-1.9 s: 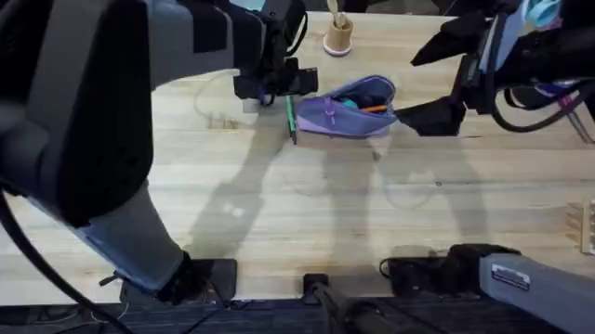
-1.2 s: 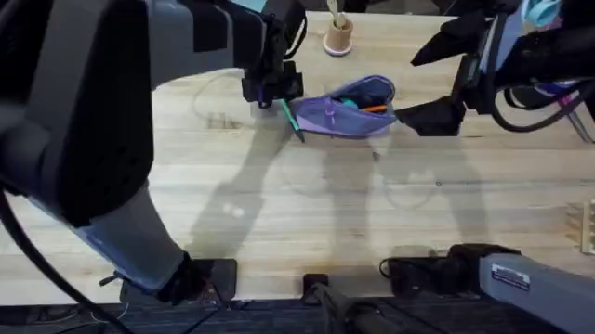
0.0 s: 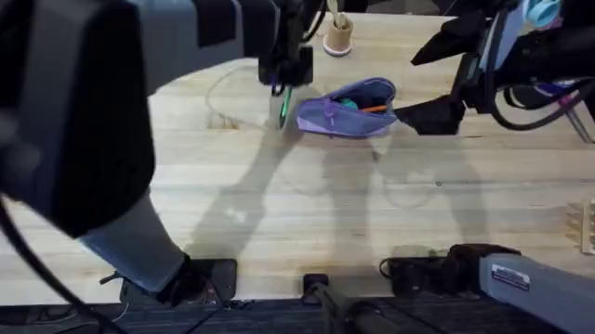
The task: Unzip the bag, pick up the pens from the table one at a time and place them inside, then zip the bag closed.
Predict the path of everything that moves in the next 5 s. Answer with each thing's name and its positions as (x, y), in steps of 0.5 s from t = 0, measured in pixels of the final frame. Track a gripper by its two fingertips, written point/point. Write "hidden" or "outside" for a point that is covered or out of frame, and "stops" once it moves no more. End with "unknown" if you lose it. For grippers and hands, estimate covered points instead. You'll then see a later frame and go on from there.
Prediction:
green pen: (287, 96) (306, 36) (377, 35) (379, 68) (374, 103) (344, 108) stops
robot's left gripper: (293, 81)/(293, 81) (320, 8)/(320, 8) (401, 17)/(402, 17) (421, 68)/(421, 68) (397, 97)/(397, 97) (361, 103)/(362, 103) (356, 78)/(371, 113) (353, 8)/(375, 55) (313, 33)/(327, 78) (286, 64)/(294, 103) (273, 81)/(282, 117)
robot's right gripper: (395, 109)/(413, 64) (428, 87)/(463, 53) (467, 78)/(512, 55) (479, 78)/(525, 61) (478, 78)/(524, 62) (480, 74)/(527, 57) (480, 74)/(527, 57) (469, 68)/(515, 43) (438, 76)/(482, 45) (411, 85)/(455, 53) (389, 98)/(430, 67)

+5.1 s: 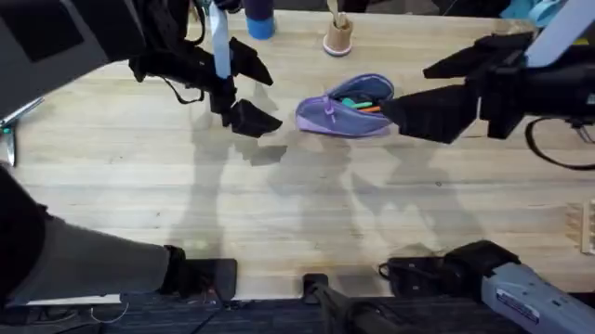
robot's left gripper: (273, 83)/(282, 119) (276, 83)/(284, 119) (279, 80)/(284, 120) (284, 93)/(286, 129) (285, 93)/(287, 128) (285, 92)/(287, 128) (285, 92)/(287, 128) (285, 92)/(287, 128) (288, 90)/(290, 126) (291, 73)/(295, 110) (317, 84)/(319, 119)
robot's right gripper: (385, 99)/(427, 71) (341, 118)/(383, 111) (328, 121)/(372, 120) (322, 113)/(366, 110) (305, 117)/(344, 118) (308, 103)/(340, 105) (321, 104)/(336, 106) (328, 105)/(328, 105) (333, 89)/(334, 89) (338, 92)/(338, 92) (338, 92)/(338, 92)

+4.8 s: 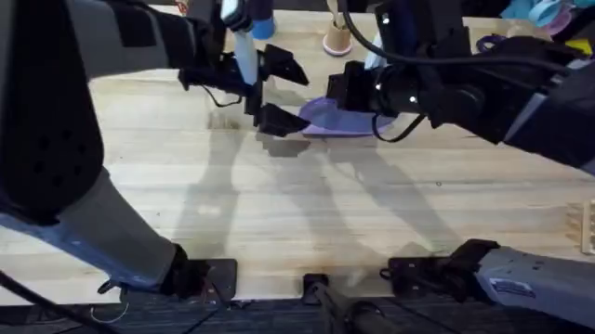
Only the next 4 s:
robot's left gripper: (309, 83)/(310, 119) (319, 89)/(324, 120) (322, 103)/(322, 103) (322, 102)/(322, 103) (322, 103)/(322, 103) (323, 104)/(323, 104) (322, 104)/(322, 104) (321, 97)/(323, 110) (318, 89)/(326, 119)
robot's right gripper: (338, 92)/(338, 92) (338, 91)/(338, 91) (338, 91)/(338, 91) (379, 87)/(379, 87) (412, 90)/(412, 90) (406, 111)/(406, 111) (412, 85)/(441, 100) (402, 79)/(449, 85) (403, 80)/(451, 81)

